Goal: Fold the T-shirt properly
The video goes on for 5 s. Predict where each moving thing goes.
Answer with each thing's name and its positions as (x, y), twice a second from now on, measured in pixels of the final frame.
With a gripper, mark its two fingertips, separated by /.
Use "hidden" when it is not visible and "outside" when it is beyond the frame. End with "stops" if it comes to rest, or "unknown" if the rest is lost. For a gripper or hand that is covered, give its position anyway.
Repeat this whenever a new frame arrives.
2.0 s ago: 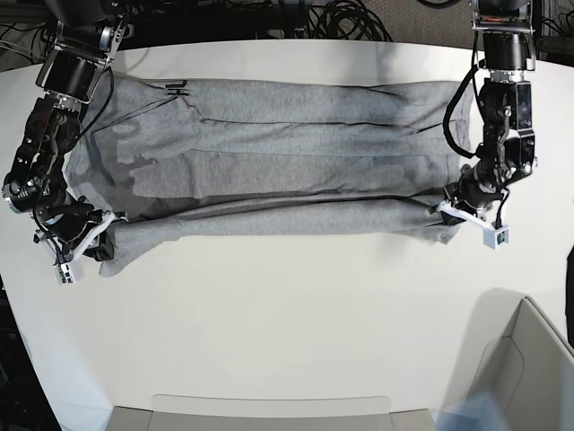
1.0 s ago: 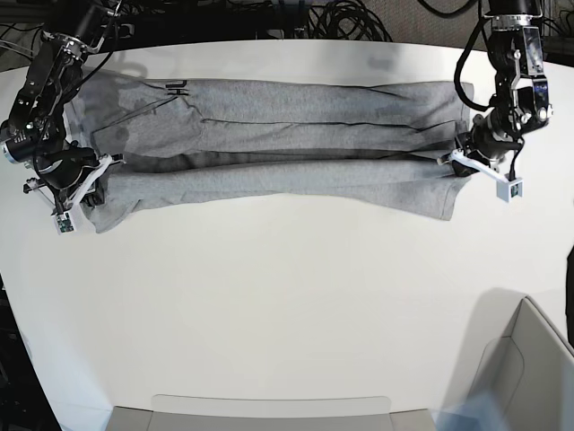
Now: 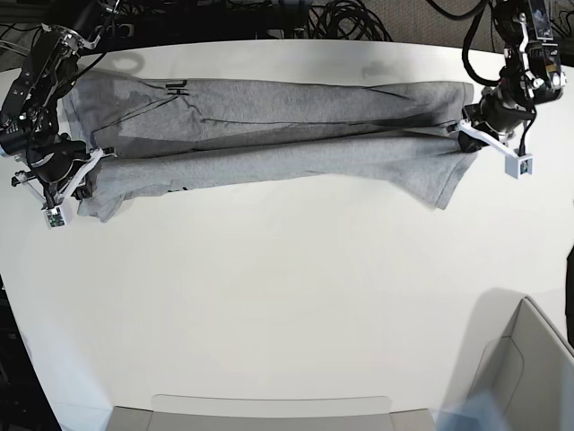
grey T-shirt with black lettering: (265, 135) (263, 133) (262, 133) (262, 133) (262, 133) (262, 133) (261, 134) (284, 141) (293, 144) (285, 145) (265, 143)
robot's left gripper: (458, 140)/(457, 140) (434, 101)/(433, 101) (438, 91)/(435, 92) (448, 102)/(432, 102) (469, 123)/(448, 124) (467, 118)/(448, 119) (446, 124)/(431, 120) (464, 138)/(462, 138) (489, 168)/(486, 168) (459, 165)/(456, 164) (386, 158)/(383, 157)
robot's right gripper: (84, 193)/(83, 193) (86, 176)/(85, 176) (95, 148)/(93, 148) (101, 145)/(87, 148) (103, 147)/(89, 150) (104, 143)/(91, 145) (105, 143)/(91, 145) (103, 149)/(89, 151) (112, 155)/(98, 157) (111, 157)/(97, 159) (115, 158)/(101, 160)

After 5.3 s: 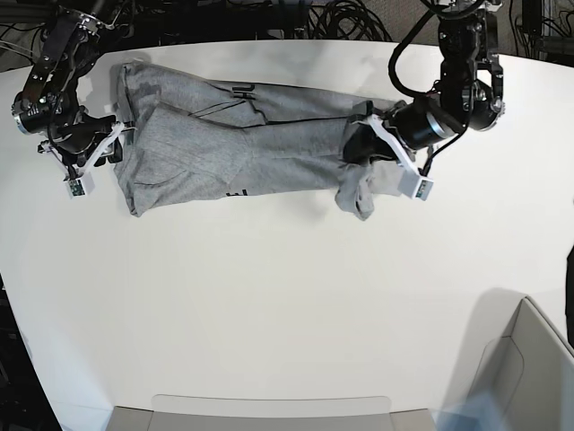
robot's left gripper: (349, 146)/(347, 145) (325, 133)/(317, 129) (333, 145)/(323, 143) (295, 123)/(290, 121) (287, 118)/(283, 116) (288, 117)/(283, 115) (289, 110)/(284, 109) (289, 111)/(284, 110) (289, 105)/(284, 103) stops
robot's right gripper: (115, 158)/(101, 160) (115, 159)/(101, 161) (116, 160)/(102, 161) (108, 181)/(93, 182) (103, 160)/(92, 160) (125, 147)/(115, 147) (150, 148)/(142, 147) (125, 151)/(114, 150) (138, 146)/(129, 144) (115, 143)/(105, 139) (141, 142)/(128, 139)

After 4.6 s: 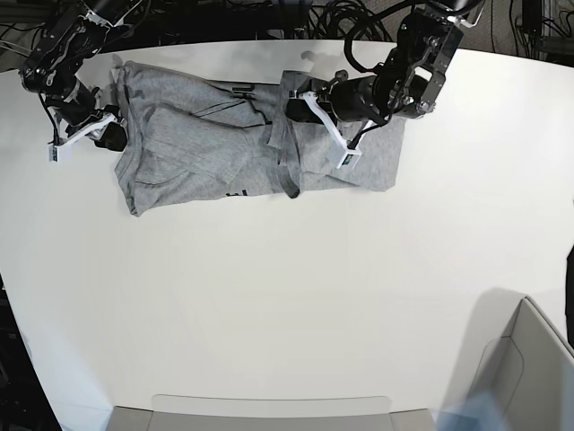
grey T-shirt with black lettering: (252, 137) (254, 138) (256, 139) (255, 142) (237, 156) (204, 166) (219, 174) (234, 170) (236, 169) (236, 169) (242, 167)
robot's left gripper: (290, 105)/(285, 103) (289, 104)/(285, 103) (290, 104)/(284, 102) (290, 104)/(284, 102) (284, 107)/(277, 104) (339, 117)/(333, 117) (360, 123)/(355, 123) stops
robot's right gripper: (118, 145)/(108, 142) (144, 142)/(132, 139) (151, 155)/(139, 151) (180, 158)/(173, 157) (114, 185)/(111, 184) (104, 200)/(100, 200) (178, 211)/(174, 213) (240, 191)/(236, 194) (312, 182)/(292, 198) (163, 197)/(163, 197) (263, 152)/(263, 152)

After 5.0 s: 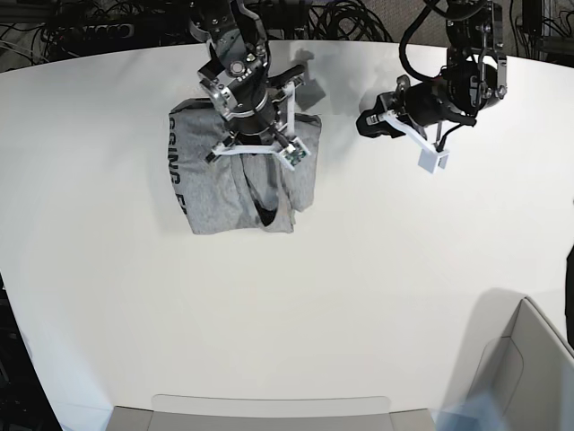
grey T-shirt with black lettering: (242, 167) (243, 164) (244, 165) (245, 167) (246, 168) (246, 168) (250, 166) (255, 163) (270, 174) (289, 184) (335, 200)
robot's left gripper: (359, 124)/(353, 124) (358, 124)/(353, 124) (357, 124)/(352, 124) (358, 124)/(352, 124) (321, 114)/(315, 113) (317, 122)/(311, 120) (255, 108)/(254, 108) (275, 112)/(274, 112) (322, 207)/(321, 207) (312, 186)/(312, 186) (311, 157)/(310, 157)
robot's right gripper: (263, 152)/(263, 152) (280, 194)/(280, 195) (281, 212)/(281, 213) (282, 256)/(282, 256) (319, 226)/(319, 226) (304, 252)/(304, 252) (181, 209)/(181, 209) (184, 172)/(184, 172) (250, 136)/(249, 137) (215, 192)/(215, 192) (260, 196)/(260, 196)

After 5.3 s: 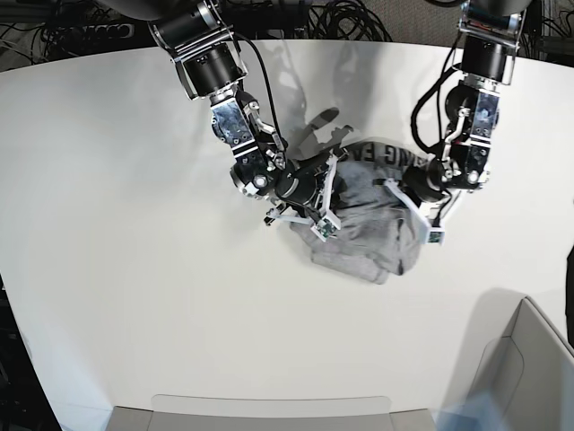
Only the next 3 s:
grey T-shirt with black lettering: (363, 209) (393, 213) stops
robot's left gripper: (390, 187)/(389, 187) (483, 255)/(467, 255) (556, 242)/(543, 250) (566, 177)/(555, 184) (548, 84)/(548, 84) outside outside
robot's right gripper: (323, 203)/(323, 203) (336, 248)/(327, 254) (223, 238)/(205, 244) (159, 179)/(146, 180) (118, 70)/(118, 70) outside outside

